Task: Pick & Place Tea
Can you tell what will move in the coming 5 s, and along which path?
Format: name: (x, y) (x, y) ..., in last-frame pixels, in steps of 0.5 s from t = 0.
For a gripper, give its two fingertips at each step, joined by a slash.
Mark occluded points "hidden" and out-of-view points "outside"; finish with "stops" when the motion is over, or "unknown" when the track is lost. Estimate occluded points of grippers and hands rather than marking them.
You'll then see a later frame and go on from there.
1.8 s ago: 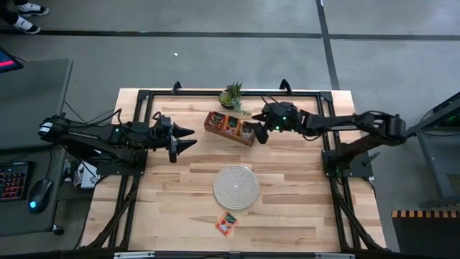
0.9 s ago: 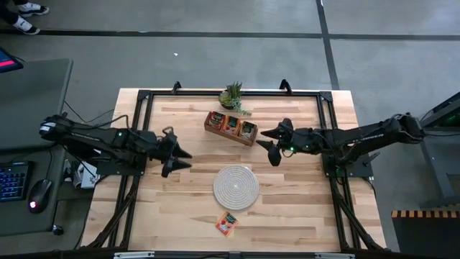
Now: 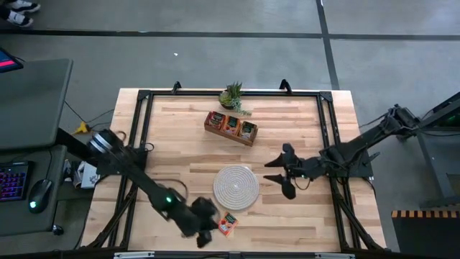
orange tea packet: (227, 224) (227, 224) (227, 224) (227, 224) (227, 224) (227, 224) (227, 224) (227, 225) (229, 233) stops
robot's left gripper: (218, 227)/(218, 227) (221, 234)/(221, 234) (223, 227)/(223, 227) (225, 231)/(225, 231) (224, 229)/(224, 229) (224, 229)/(224, 229) (225, 230)/(225, 230) stops
robot's right gripper: (263, 176)/(264, 166) (260, 193)/(261, 183) (255, 207)/(256, 197) (248, 219)/(248, 209) (238, 231)/(240, 223) (237, 224)/(241, 218) (236, 226)/(241, 220) (239, 231)/(244, 225) (234, 235)/(238, 229) (236, 229)/(237, 229) (240, 220)/(241, 220)

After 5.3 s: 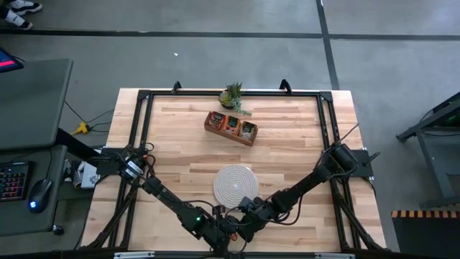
orange tea packet: (230, 231) (232, 228) (237, 216) (244, 185) (247, 150) (241, 128) (235, 124) (233, 124) (231, 123) stops
robot's left gripper: (229, 231)/(229, 232) (217, 220)/(218, 230) (200, 192)/(204, 202) (197, 190)/(201, 199) (214, 189)/(214, 195) (215, 170)/(212, 175) (208, 154)/(205, 158) (203, 149)/(199, 153) (200, 147)/(195, 151) (199, 147)/(194, 151) (197, 145)/(191, 150)
robot's right gripper: (241, 220)/(241, 220) (241, 220)/(241, 220) (243, 214)/(243, 214) (253, 188)/(253, 188) (256, 151)/(256, 151) (247, 124)/(247, 124) (235, 119)/(235, 119) (234, 122)/(234, 122) (235, 122)/(235, 122) (236, 125)/(236, 125) (236, 128)/(236, 128)

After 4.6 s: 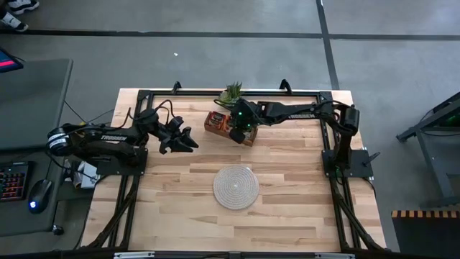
robot's left gripper: (198, 147)/(193, 151) (197, 145)/(191, 150) (194, 150)/(187, 155) (191, 143)/(185, 149) (186, 131)/(183, 138) (191, 135)/(190, 142) (188, 131)/(189, 139) (181, 127)/(182, 135) (179, 128)/(179, 136) (180, 130)/(180, 139) (180, 132)/(180, 140)
robot's right gripper: (235, 125)/(235, 125) (235, 129)/(235, 129) (233, 131)/(236, 127) (239, 125)/(242, 117) (269, 112)/(271, 103) (285, 128)/(285, 121) (294, 128)/(294, 120) (300, 126)/(301, 119) (299, 127)/(300, 120) (293, 135)/(294, 128) (292, 134)/(293, 127)

